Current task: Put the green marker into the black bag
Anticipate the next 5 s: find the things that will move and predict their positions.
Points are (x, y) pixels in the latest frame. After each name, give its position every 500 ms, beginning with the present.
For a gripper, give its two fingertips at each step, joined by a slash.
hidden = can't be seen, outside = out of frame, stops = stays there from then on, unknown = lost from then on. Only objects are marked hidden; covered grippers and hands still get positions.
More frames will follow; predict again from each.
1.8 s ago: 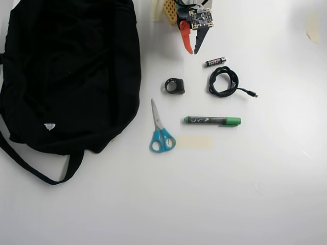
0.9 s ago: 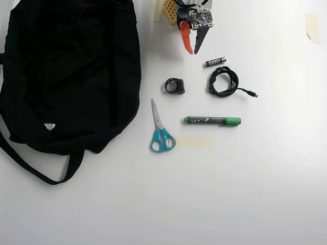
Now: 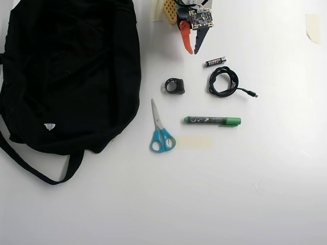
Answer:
gripper: (195, 54)/(195, 54) (195, 54)/(195, 54) (195, 54)/(195, 54) (195, 54)/(195, 54) (197, 60)/(197, 60) (202, 69)/(202, 69) (211, 70)/(211, 70) (219, 98)/(219, 98) (214, 121)/(213, 121) (216, 131)/(216, 131) (216, 134)/(216, 134)

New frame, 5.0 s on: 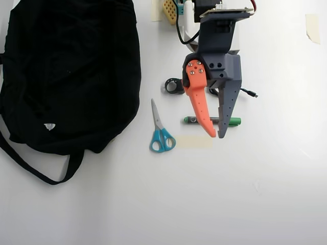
gripper: (216, 134)/(216, 134) (208, 134)/(208, 134) (217, 115)/(217, 115) (220, 99)/(220, 99) (225, 98)/(225, 98) (210, 100)/(210, 100) (200, 109)/(200, 109) (207, 111)/(207, 111) (218, 117)/(218, 117) (222, 122)/(221, 129) (220, 118)/(219, 131)

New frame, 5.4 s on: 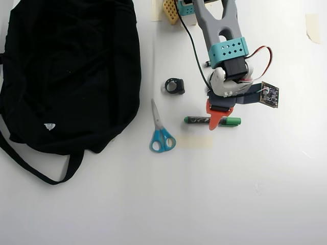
green marker: (213, 121) (213, 121) (213, 121) (213, 121) (213, 120) (213, 118) (213, 115) (213, 112) (214, 111) (217, 112) (215, 106)
gripper: (217, 111)/(216, 126) (215, 113)/(215, 128) (210, 116)/(209, 130) (207, 112)/(206, 127) (208, 112)/(206, 122) (207, 112)/(206, 121) (207, 112)/(206, 117) (207, 111)/(207, 114) (207, 111)/(207, 114) (209, 109)/(209, 113) (210, 109)/(208, 112)

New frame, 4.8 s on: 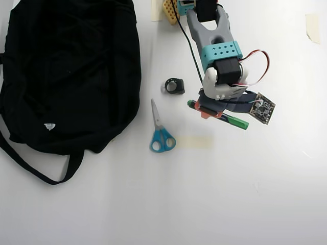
green marker: (218, 114) (210, 94) (190, 80) (162, 66) (133, 51) (104, 44) (87, 48) (73, 51) stops
gripper: (210, 111)/(209, 114) (206, 89)/(204, 92) (192, 74)/(189, 76) (170, 62)/(167, 63) (148, 51)/(144, 51) (100, 34)/(96, 32) (77, 44)/(74, 42) (95, 44)/(85, 38) (173, 77)/(173, 77) (186, 51)/(186, 51) (189, 40)/(189, 40)

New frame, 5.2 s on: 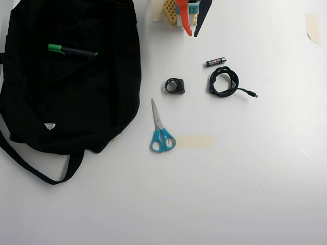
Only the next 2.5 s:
gripper: (194, 39)/(194, 39) (196, 47)/(196, 47) (192, 54)/(192, 54) stops

